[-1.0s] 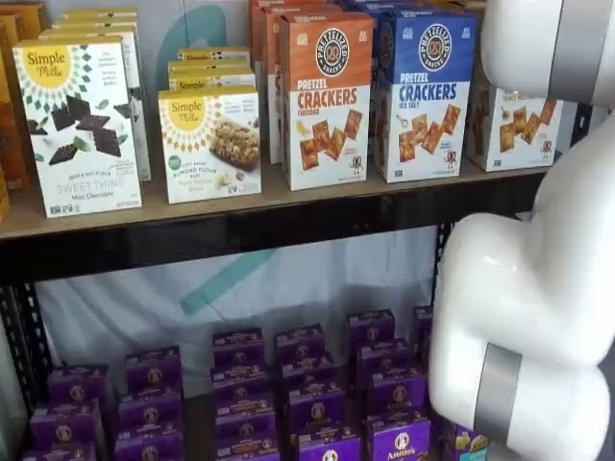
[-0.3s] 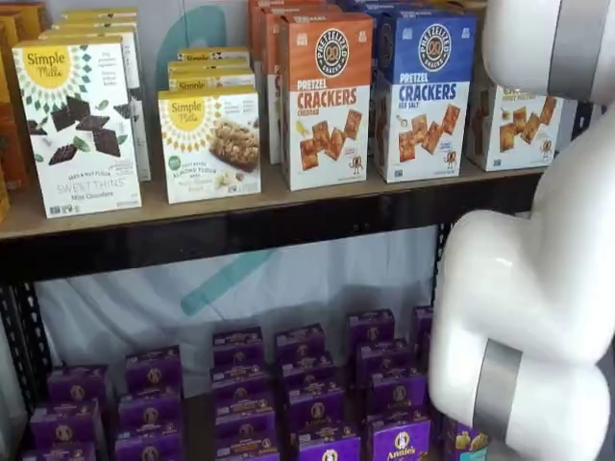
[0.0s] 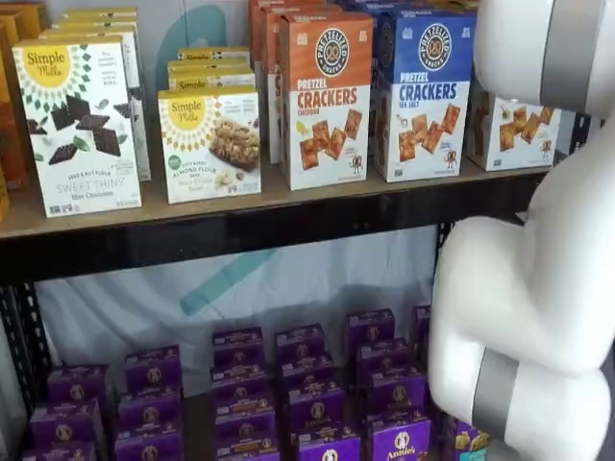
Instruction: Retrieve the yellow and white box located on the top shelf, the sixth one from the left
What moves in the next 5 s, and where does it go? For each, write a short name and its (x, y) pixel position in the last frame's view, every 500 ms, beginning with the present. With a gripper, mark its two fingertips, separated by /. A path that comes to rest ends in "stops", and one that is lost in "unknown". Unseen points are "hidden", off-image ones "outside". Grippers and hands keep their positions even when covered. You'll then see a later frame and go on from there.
yellow and white pretzel crackers box: (520, 89) (520, 89) (520, 89) (520, 89) (521, 89) (522, 89) (522, 89) (522, 89) (523, 89) (528, 89) (540, 96)
robot gripper: (507, 65)/(587, 62) (509, 71)/(589, 68) (507, 67)/(585, 64) (504, 64)/(579, 61) (503, 61)/(573, 58) (504, 60)/(571, 57) (504, 60)/(571, 57) (504, 60)/(571, 57) (504, 60)/(572, 57) (509, 60)/(578, 57) (522, 65)/(593, 63)

